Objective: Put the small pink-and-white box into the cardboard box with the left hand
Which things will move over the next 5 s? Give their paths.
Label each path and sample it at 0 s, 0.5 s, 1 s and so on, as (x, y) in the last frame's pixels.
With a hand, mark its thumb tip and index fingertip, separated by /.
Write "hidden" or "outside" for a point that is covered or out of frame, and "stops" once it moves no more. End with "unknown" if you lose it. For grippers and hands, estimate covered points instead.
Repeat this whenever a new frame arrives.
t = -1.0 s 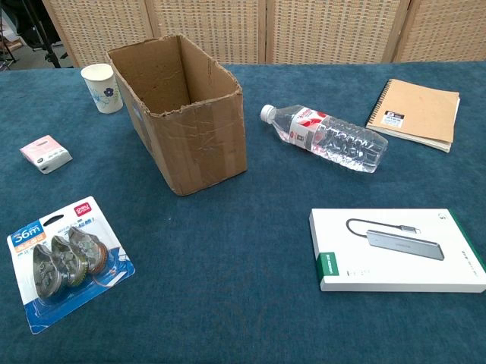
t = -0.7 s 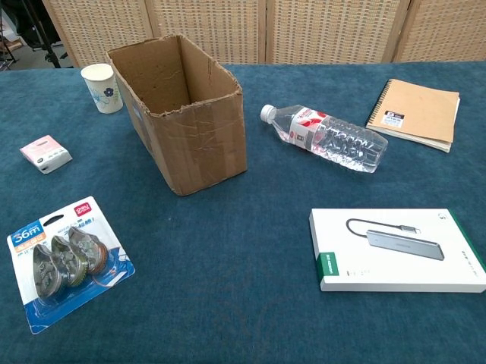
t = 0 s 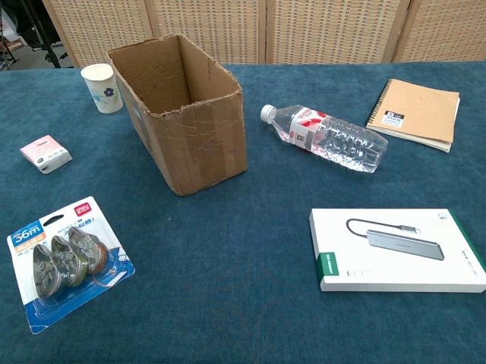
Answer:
small pink-and-white box: (46, 154) (46, 154) (46, 154) (46, 154) (46, 154) (46, 154) (46, 154) (47, 153) (49, 145) (43, 139) (26, 108)
five-fingered robot hand: outside outside outside outside (0, 135)/(11, 106) (3, 148)/(34, 121) (16, 158)/(48, 131) (23, 161)/(53, 138) (33, 143)/(55, 133) (34, 129)/(50, 129) (24, 112)/(38, 115)

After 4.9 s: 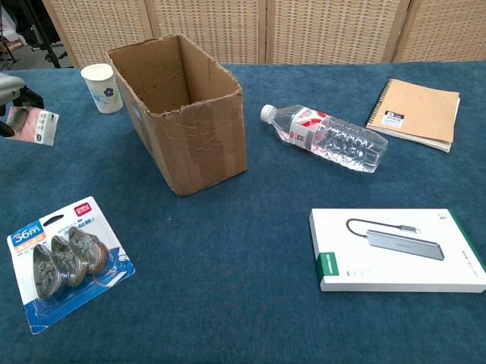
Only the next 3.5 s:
small pink-and-white box: (32, 125) (3, 38) hidden (161, 1) (170, 16) hidden hidden hidden
five-fingered robot hand: (24, 112)/(38, 115) outside outside (149, 0)/(167, 0) (155, 4)/(175, 5) (162, 39)/(182, 0) (92, 24)/(110, 0) outside

